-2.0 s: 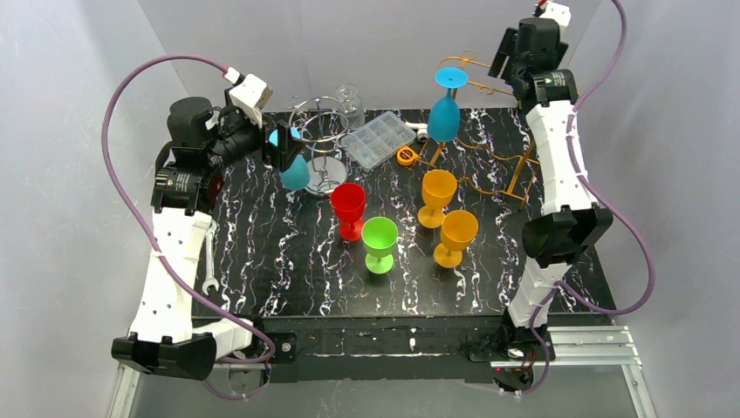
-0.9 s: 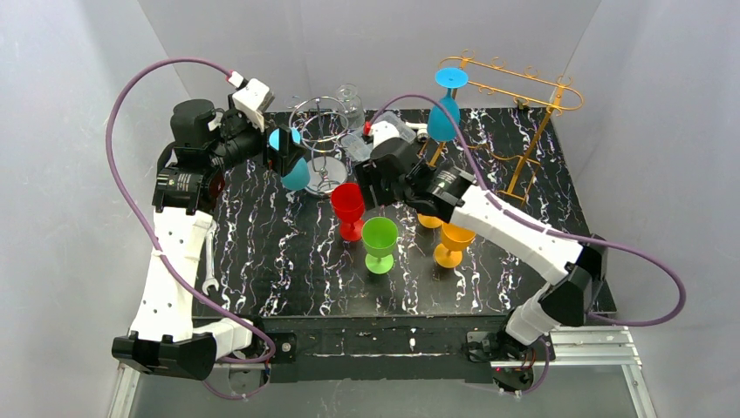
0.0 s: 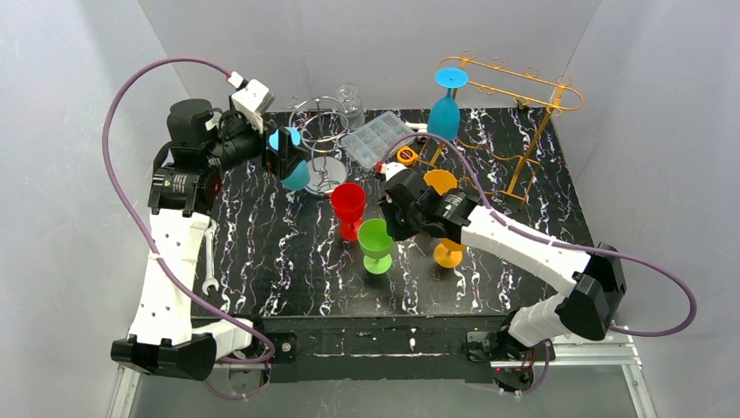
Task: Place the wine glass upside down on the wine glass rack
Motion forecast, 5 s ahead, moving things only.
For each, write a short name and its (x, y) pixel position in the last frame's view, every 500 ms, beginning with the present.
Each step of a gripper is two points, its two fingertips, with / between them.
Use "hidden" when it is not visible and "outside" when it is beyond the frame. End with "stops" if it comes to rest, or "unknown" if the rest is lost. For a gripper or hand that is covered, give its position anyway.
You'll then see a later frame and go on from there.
green wine glass: (376, 244) (374, 196) (377, 148) (365, 132) (354, 131) (345, 141) (337, 152) (329, 159) (327, 163) (327, 168) (414, 159)
robot's left gripper: (278, 130)/(307, 152) (284, 126)/(311, 150) (294, 129)/(318, 145) (305, 128)/(321, 140) (314, 116)/(314, 116) (308, 106)/(308, 106) (302, 98)/(302, 98) (298, 104)/(298, 104) (298, 108)/(298, 108) (301, 114)/(301, 114) (286, 90)/(311, 141)
robot's right gripper: (388, 232)/(393, 230) (398, 180)/(398, 180) (417, 133)/(417, 133) (406, 121)/(406, 121) (391, 124)/(391, 124) (377, 141)/(403, 126) (405, 168)/(438, 149) (394, 179)/(425, 159) (325, 180)/(345, 158) (308, 194)/(320, 175) (323, 186)/(342, 168)

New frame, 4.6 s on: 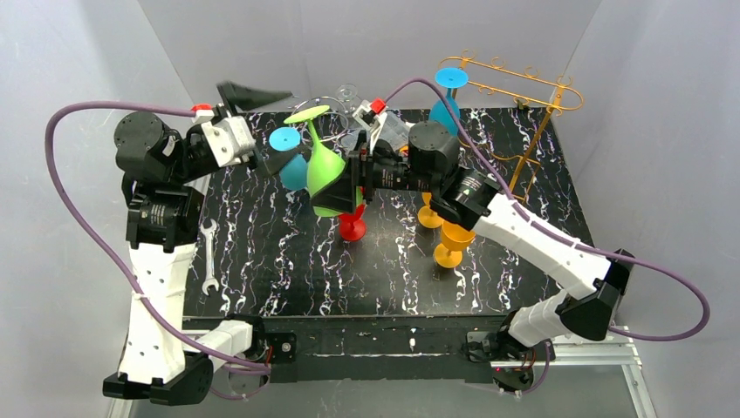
green wine glass: (327, 169) (441, 156) (497, 160) (503, 148) (507, 136) (515, 130) stops
robot's left gripper: (293, 98)/(310, 138) (284, 93)/(311, 136) (291, 110)/(316, 144) (291, 112)/(315, 147) (293, 109)/(317, 143) (300, 108)/(323, 143) stops
robot's right gripper: (311, 197)/(323, 179) (420, 173)/(454, 166) (479, 172)/(513, 181) (488, 152)/(520, 161) (490, 145)/(522, 154) (499, 136)/(530, 147) (492, 134)/(522, 144) (493, 134)/(523, 145) (496, 134)/(526, 145) (492, 137)/(521, 148) (490, 144)/(523, 156)

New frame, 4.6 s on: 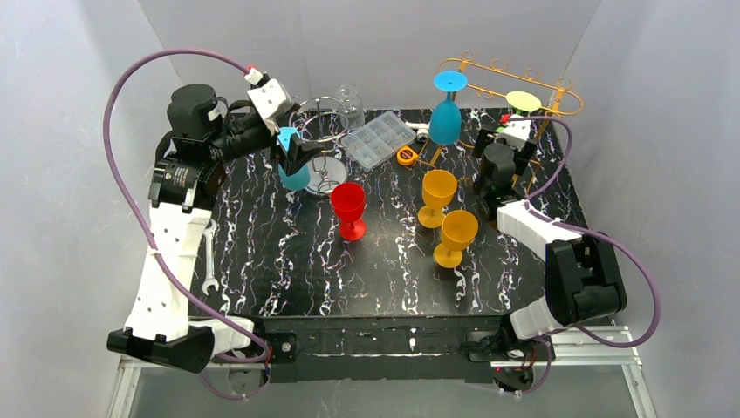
red wine glass: (349, 210) (349, 210) (349, 210) (349, 210) (349, 210) (349, 210) (351, 199) (358, 165) (354, 146) (350, 140) (348, 139)
robot's left gripper: (302, 108)/(324, 146) (302, 110)/(324, 148) (302, 114)/(326, 147) (286, 136)/(315, 156) (271, 148)/(304, 167) (271, 151)/(303, 171) (274, 156)/(305, 178) (282, 153)/(312, 169) (307, 143)/(323, 146) (311, 132)/(311, 132) (301, 113)/(301, 113)
robot's right gripper: (493, 137)/(522, 148) (489, 144)/(522, 156) (445, 169)/(484, 173) (366, 201)/(400, 187) (350, 185)/(369, 177) (348, 197)/(365, 189) (360, 194)/(360, 194) (387, 141)/(387, 141) (385, 127)/(385, 127) (375, 128)/(392, 118) (394, 199)/(420, 174)

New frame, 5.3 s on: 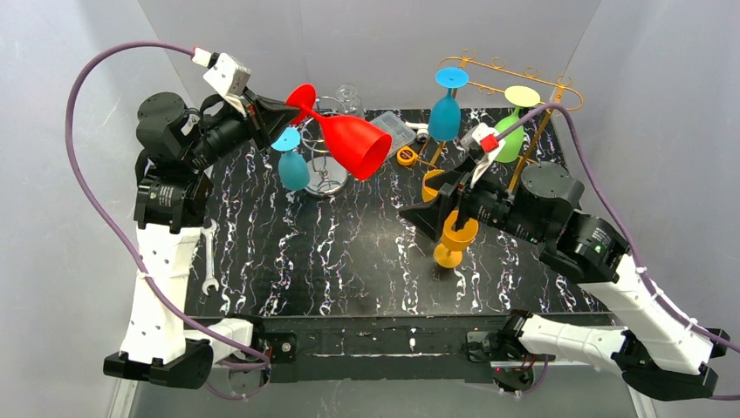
red wine glass: (346, 140) (340, 164) (337, 183) (338, 187) (340, 190) (346, 182) (365, 162) (401, 147) (492, 154) (529, 152) (547, 145)
robot's left gripper: (299, 108)/(299, 108) (293, 96)/(293, 96) (297, 114)/(297, 114) (302, 137)/(302, 137) (303, 139)/(303, 139) (307, 143)/(307, 143) (307, 138)/(307, 138) (292, 107)/(315, 154) (287, 98)/(316, 131) (283, 110)/(313, 138) (291, 113)/(318, 144)
robot's right gripper: (399, 210)/(424, 182) (421, 220)/(445, 188) (382, 207)/(402, 175) (372, 206)/(393, 179) (340, 183)/(363, 162) (324, 197)/(341, 177) (320, 212)/(337, 194) (331, 203)/(348, 186) (428, 159)/(461, 152) (491, 179)/(524, 185) (522, 165)/(553, 178)

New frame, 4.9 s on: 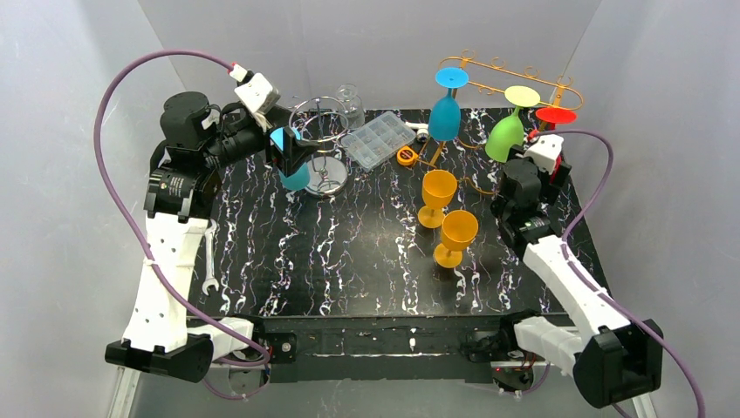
red wine glass: (547, 147) (548, 142) (549, 140) (551, 140) (552, 140) (558, 134) (563, 136) hidden (560, 222) (554, 222) (546, 222)
robot's left gripper: (292, 114)/(319, 145) (298, 113)/(322, 144) (301, 114)/(324, 144) (301, 115)/(324, 146) (301, 116)/(324, 147) (301, 118)/(324, 149) (302, 121)/(325, 152) (302, 127)/(325, 155) (302, 134)/(326, 160) stops
robot's right gripper: (529, 164)/(559, 177) (528, 157)/(555, 170) (532, 152)/(559, 167) (531, 153)/(556, 168) (522, 151)/(553, 169) (499, 158)/(534, 171) (509, 111)/(550, 125) (532, 117)/(567, 133) (559, 107)/(589, 128) (582, 109)/(606, 132) (572, 124)/(577, 128)

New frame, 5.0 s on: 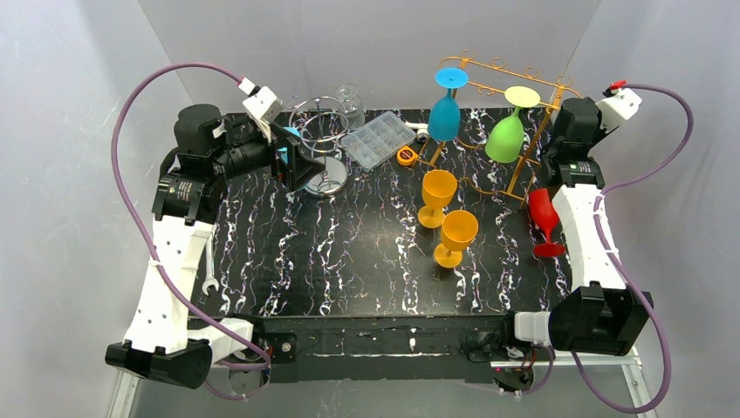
robot's right gripper: (575, 122)/(587, 133) (567, 120)/(569, 122) (567, 106)/(582, 122) (577, 104)/(581, 120) (581, 111)/(581, 112) (565, 111)/(565, 111) (575, 114)/(574, 131) (572, 109)/(567, 122) (576, 102)/(570, 116) (584, 85)/(577, 100) (582, 87)/(575, 106)

